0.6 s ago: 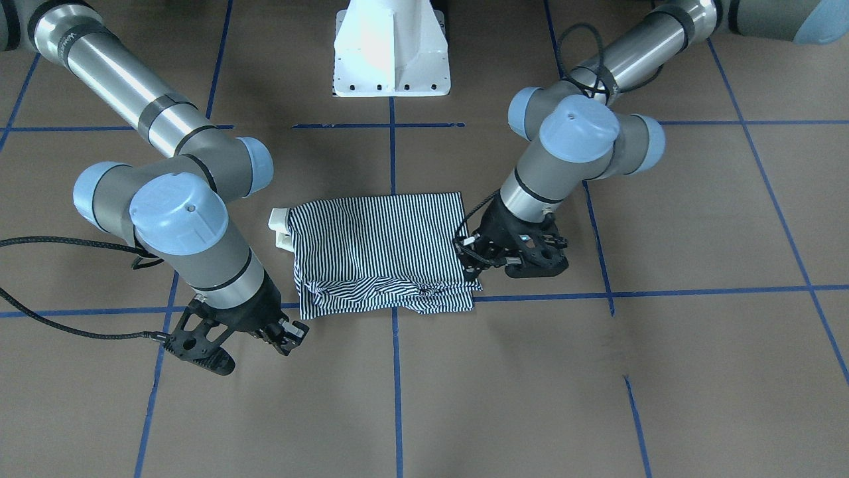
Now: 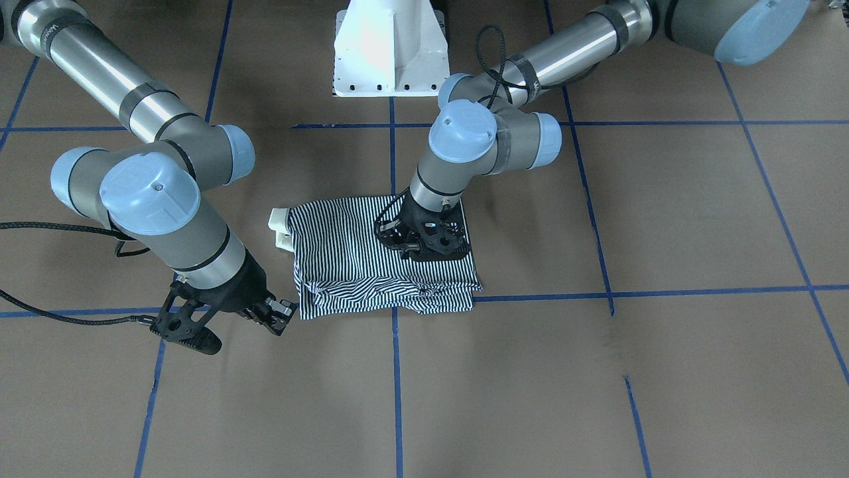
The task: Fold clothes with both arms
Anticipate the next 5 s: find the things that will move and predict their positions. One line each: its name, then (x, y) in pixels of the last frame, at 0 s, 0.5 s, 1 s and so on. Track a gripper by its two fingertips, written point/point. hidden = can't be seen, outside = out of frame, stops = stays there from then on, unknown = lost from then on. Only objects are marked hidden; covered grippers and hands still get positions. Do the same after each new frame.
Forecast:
robot's left gripper: (403, 257)/(402, 257) (406, 298)/(406, 298) (443, 340)/(443, 340) (536, 333)/(536, 333) (700, 304)/(700, 304) outside outside outside outside outside/(847, 155) outside/(837, 154)
robot's right gripper: (281, 330)/(281, 330) (265, 321)/(265, 321) (256, 321)/(256, 321) (165, 326)/(165, 326) outside outside outside outside outside stops

